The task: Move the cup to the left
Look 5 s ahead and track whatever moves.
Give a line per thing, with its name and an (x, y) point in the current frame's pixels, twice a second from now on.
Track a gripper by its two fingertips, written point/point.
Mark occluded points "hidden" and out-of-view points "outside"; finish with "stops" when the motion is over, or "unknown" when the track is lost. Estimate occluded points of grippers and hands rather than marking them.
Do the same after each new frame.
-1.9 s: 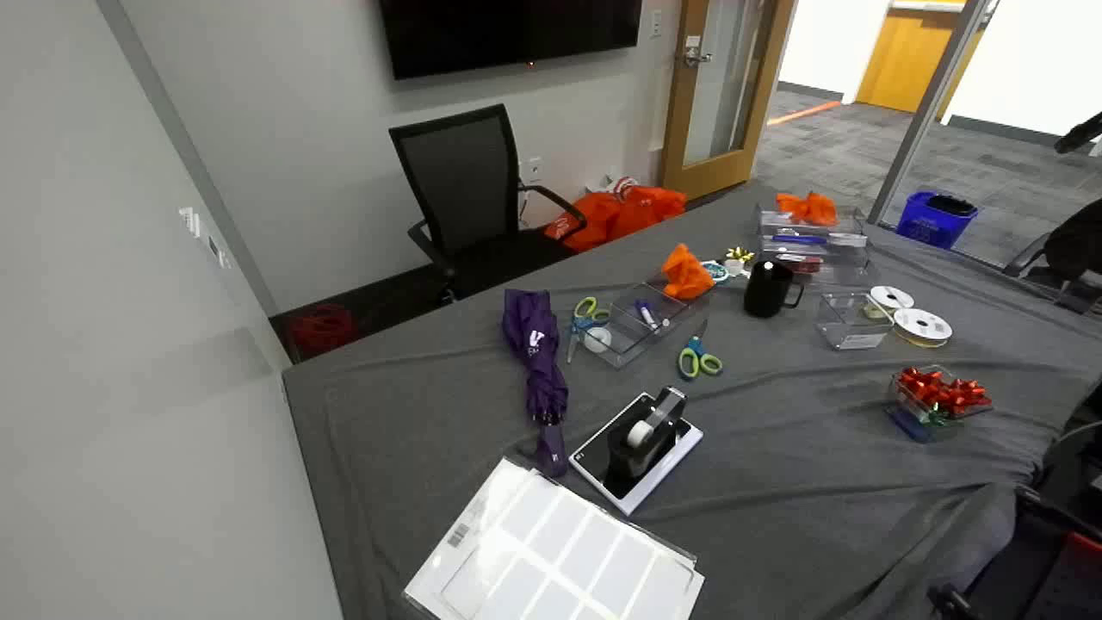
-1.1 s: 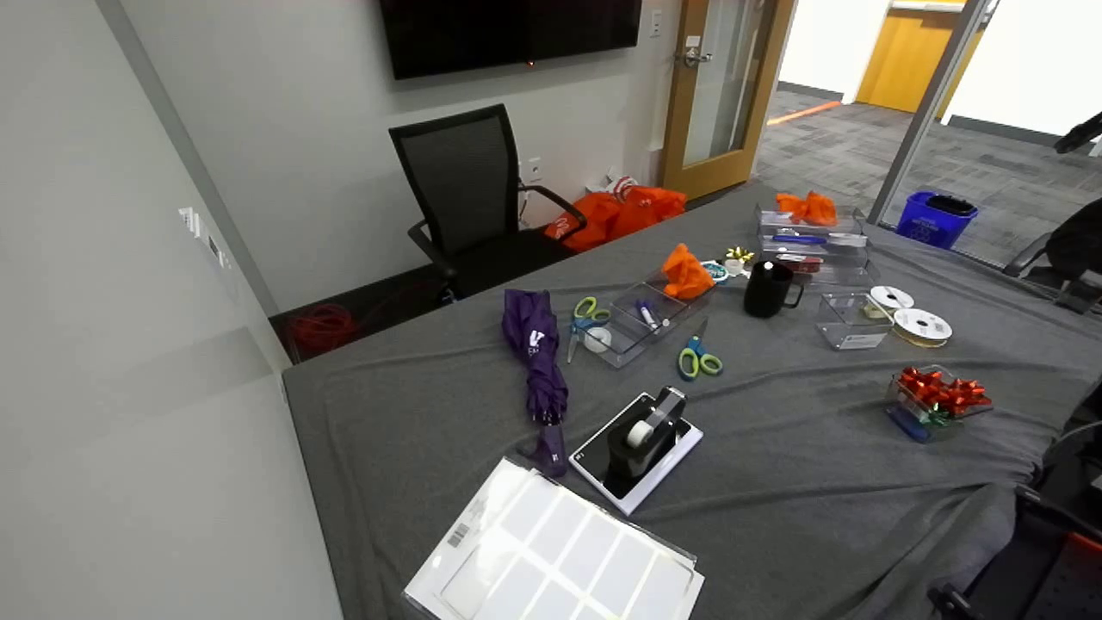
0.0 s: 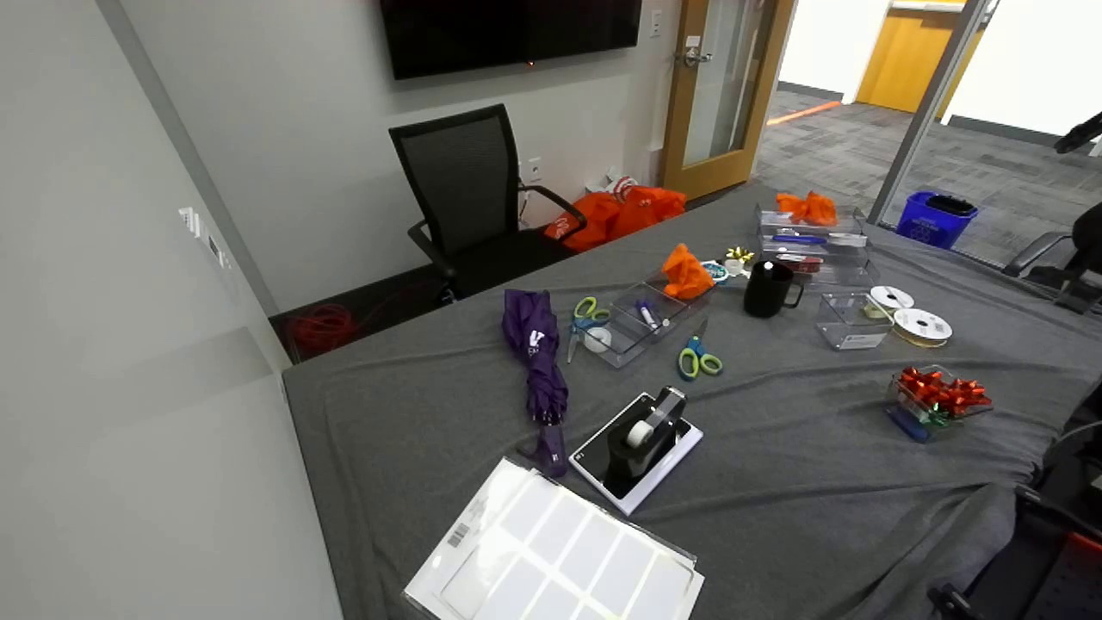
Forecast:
gripper: (1098, 274)/(1070, 300) (1098, 272)/(1071, 298) (1077, 220)/(1060, 255) (993, 188)/(996, 217) (921, 161)/(927, 189) (914, 160)/(920, 187) (864, 195)/(867, 218) (828, 229)/(829, 252) (815, 237)/(819, 262) (812, 236)/(816, 261) (814, 252)/(816, 276)

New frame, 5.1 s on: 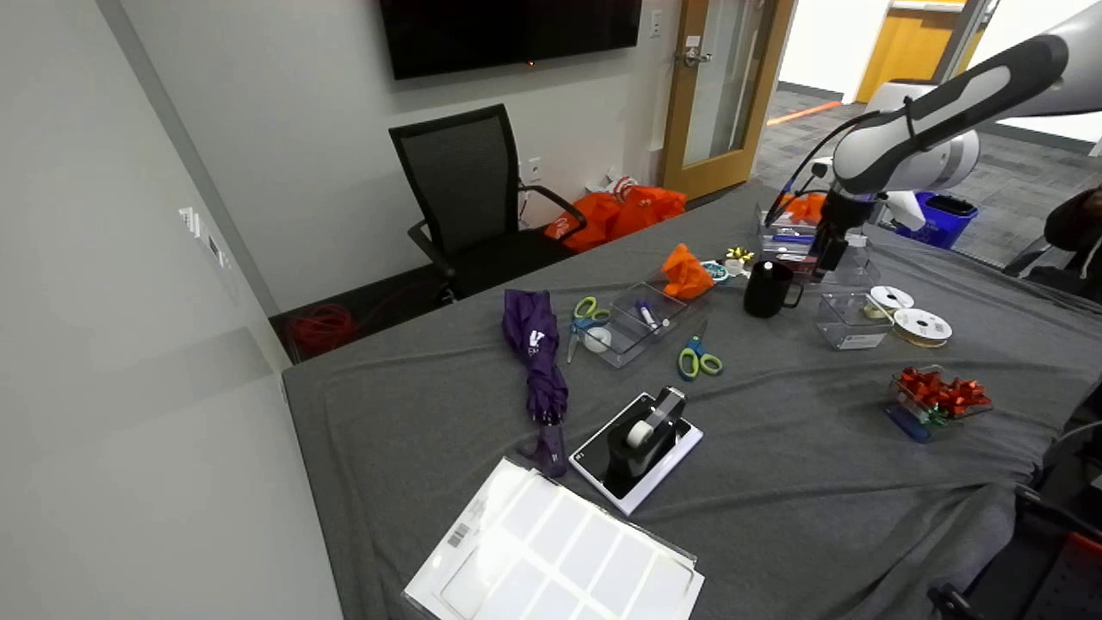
black mug: (770, 289) (770, 289) (770, 289) (770, 289) (770, 286) (770, 279) (773, 277) (783, 290) (783, 310) (773, 356) (774, 389)
gripper: (814, 255)/(816, 279) (802, 279)/(805, 302) (792, 286)/(794, 309) (789, 298)/(790, 310) (790, 303)/(790, 307) (792, 294)/(793, 299) (787, 288)/(791, 293) (802, 303)/(808, 308) (797, 312)/(804, 317) (781, 361)/(789, 367) (782, 383)/(791, 389)

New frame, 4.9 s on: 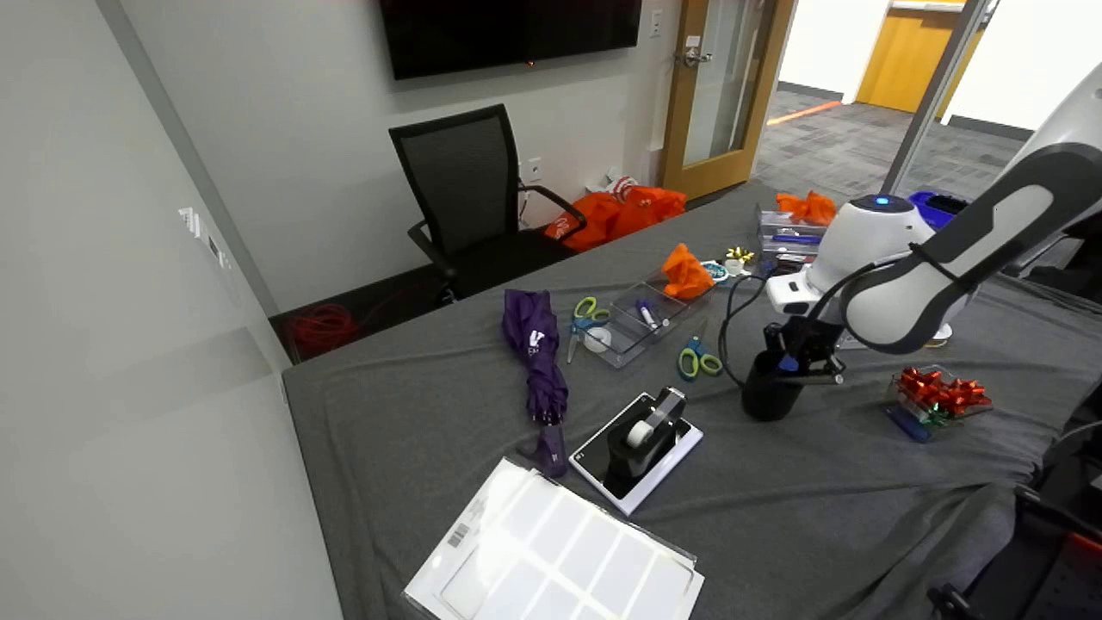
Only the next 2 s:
black mug: (773, 386) (776, 397) (778, 408) (778, 418) (778, 427)
gripper: (778, 378)/(787, 384) (792, 391)/(802, 397) (784, 403)/(793, 410) (786, 412)/(796, 419) (786, 413)/(800, 422)

